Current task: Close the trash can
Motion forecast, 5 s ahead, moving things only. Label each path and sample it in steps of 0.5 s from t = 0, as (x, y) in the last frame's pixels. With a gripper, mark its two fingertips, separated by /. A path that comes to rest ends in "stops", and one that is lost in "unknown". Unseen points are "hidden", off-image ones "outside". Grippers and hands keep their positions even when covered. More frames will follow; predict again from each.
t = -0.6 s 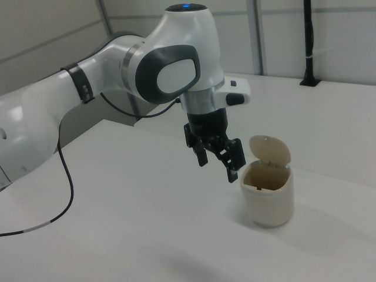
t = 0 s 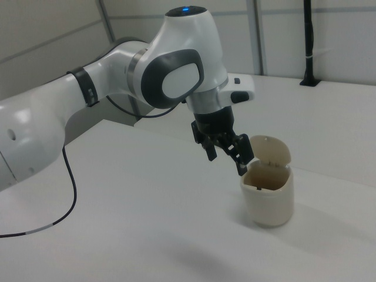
cream trash can lid: (270, 150) (270, 150) (270, 150) (270, 150) (270, 150) (267, 158) (267, 168) (267, 172) (268, 174) (269, 177) (269, 177)
gripper: (243, 173)/(215, 160) (253, 150)/(237, 143) (264, 128)/(260, 127) (262, 124)/(262, 124) (264, 133)/(264, 133) (261, 151)/(260, 151) (255, 166)/(255, 166) (258, 178)/(258, 178) (263, 183)/(262, 183) (262, 183)/(262, 183) (252, 160)/(249, 158)

